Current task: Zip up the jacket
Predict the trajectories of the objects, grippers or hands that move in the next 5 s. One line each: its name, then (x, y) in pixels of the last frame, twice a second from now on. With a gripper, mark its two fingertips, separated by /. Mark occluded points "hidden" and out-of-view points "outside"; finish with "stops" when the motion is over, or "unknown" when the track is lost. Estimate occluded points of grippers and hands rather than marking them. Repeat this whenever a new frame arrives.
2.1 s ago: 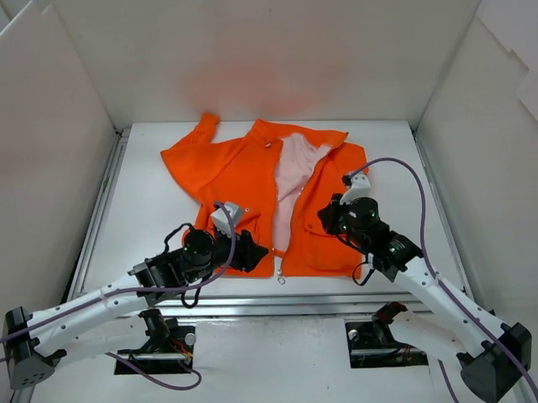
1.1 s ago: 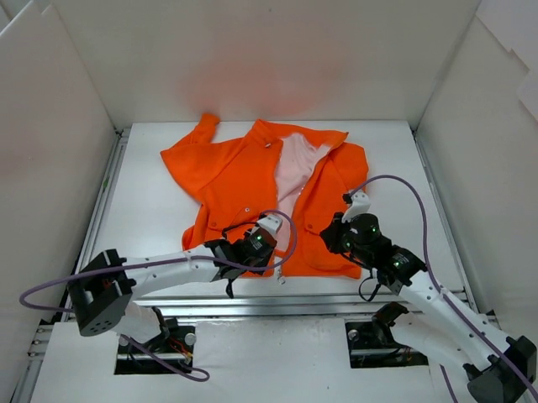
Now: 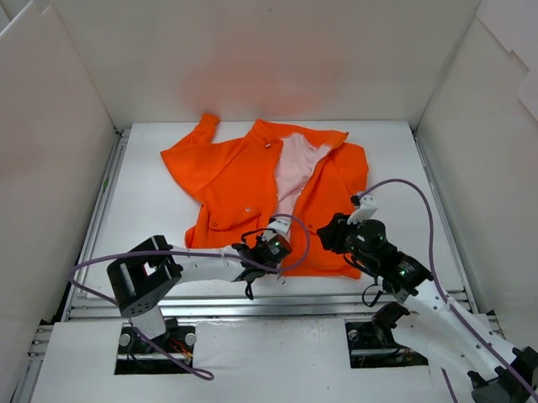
robot's left gripper: (267, 259)/(271, 261) (258, 256)/(261, 257) (252, 241)/(254, 241) (253, 232)/(255, 233) (253, 234)/(255, 234) (253, 233)/(255, 233) (250, 230)/(252, 230) (249, 229)/(251, 229) (247, 230)/(251, 230) (242, 230)/(248, 230) (244, 241)/(251, 241)
robot's right gripper: (318, 231)/(329, 230) (319, 234)/(321, 233) (284, 229)/(290, 229) (271, 235)/(279, 236) (264, 239)/(273, 239) (258, 239)/(260, 239) (255, 238)/(261, 238) (254, 237)/(258, 237) (254, 237)/(255, 237) (256, 238)/(257, 238) (259, 236)/(260, 235)

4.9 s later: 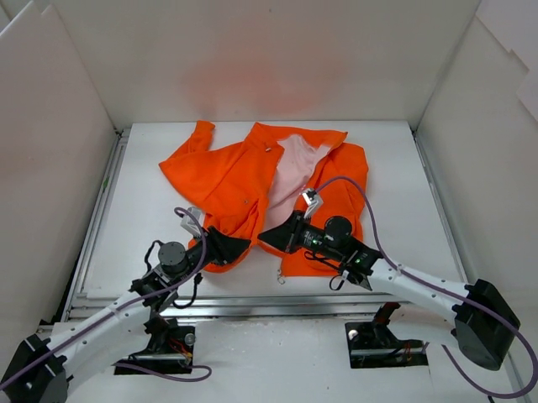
robot's left gripper: (243, 240)/(250, 240) (244, 241)/(251, 242) (250, 242)/(254, 242) (251, 239)/(254, 239) (251, 239)/(252, 239) (233, 225)/(235, 225) (228, 220)/(231, 220) (235, 224)/(237, 223) stops
robot's right gripper: (259, 236)/(260, 235) (259, 235)/(260, 235) (258, 236)/(259, 235) (257, 237)/(259, 237) (258, 238)/(260, 237) (278, 232)/(280, 232) (289, 259)/(293, 259) (286, 267)/(299, 266) (282, 270)/(296, 268) (285, 270)/(292, 269) (289, 270)/(292, 270)

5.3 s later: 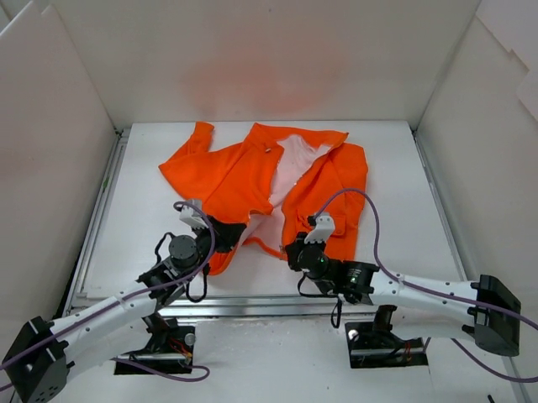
metal zipper pull: (282, 252) (275, 236) (267, 234) (263, 236) (263, 237) (263, 237) (263, 237) (265, 236) (267, 234) (267, 229) (265, 225)
robot's left gripper: (241, 223)/(243, 223) (250, 221)/(252, 221) (251, 224)/(253, 224) (252, 225)/(255, 225) (253, 226)/(255, 226) (254, 227)/(256, 227) (256, 228)/(258, 228) (257, 229)/(260, 229) (259, 230)/(262, 230) (264, 229)/(266, 230) (264, 230)/(266, 231)
robot's right gripper: (287, 247)/(290, 247) (280, 231)/(284, 231) (267, 229)/(271, 228) (267, 231)/(272, 231) (269, 232)/(273, 232) (269, 232)/(273, 231) (269, 231)/(273, 231) (271, 230)/(275, 230) (273, 230)/(277, 230) (277, 224)/(281, 224) (269, 213)/(273, 213)

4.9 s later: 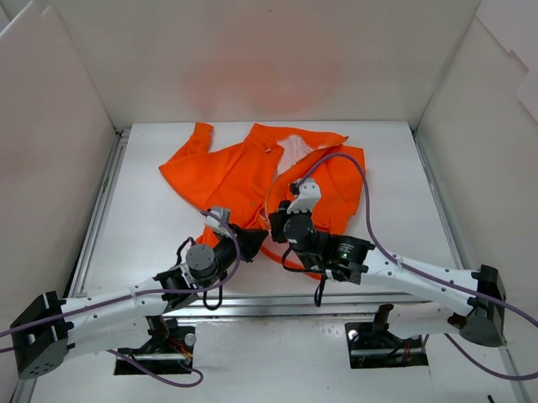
orange jacket: (267, 190) (265, 191) (265, 192) (265, 194) (266, 204) (266, 209) stops
metal zipper pull: (267, 224) (261, 228) (259, 230) (260, 235) (267, 259) (269, 264) hidden (267, 260) (266, 261) hidden hidden
robot's left gripper: (264, 230)/(267, 230) (259, 234)/(261, 235) (259, 240)/(261, 241) (259, 239)/(261, 239) (261, 258)/(263, 259) (263, 265)/(265, 266) (261, 262)/(263, 262) (262, 263)/(263, 263) (260, 262)/(262, 262) (260, 263)/(262, 263) (256, 268)/(258, 269)
robot's right gripper: (271, 214)/(275, 214) (266, 220)/(270, 220) (264, 219)/(267, 218) (260, 215)/(264, 214) (282, 226)/(298, 222) (273, 279)/(282, 267) (263, 281)/(276, 265) (256, 276)/(270, 262) (264, 271)/(268, 267) (267, 270)/(270, 268) (265, 276)/(268, 273)

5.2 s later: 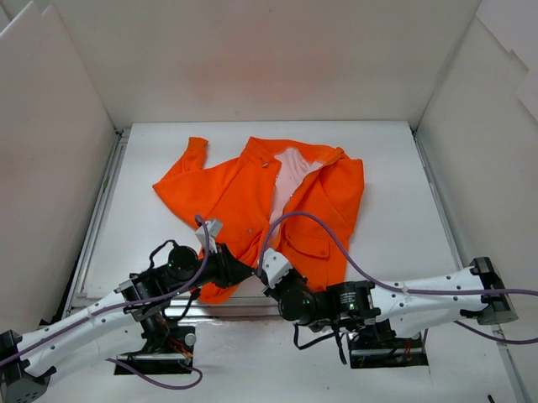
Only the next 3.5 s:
orange jacket: (264, 213) (263, 214) (274, 215) (281, 227) (273, 234) (269, 231) (271, 205) (273, 189)
robot's left gripper: (253, 270)/(255, 271) (250, 273)/(253, 274) (211, 254)/(213, 256) (188, 251)/(191, 252) (180, 228)/(200, 227) (177, 223)/(199, 222) (189, 228)/(216, 231) (171, 229)/(196, 233)
robot's right gripper: (268, 269)/(271, 266) (271, 238)/(274, 236) (320, 149)/(324, 149) (409, 103)/(412, 104) (307, 199)/(322, 199) (270, 249)/(295, 241) (287, 161)/(308, 166) (305, 206)/(335, 201)

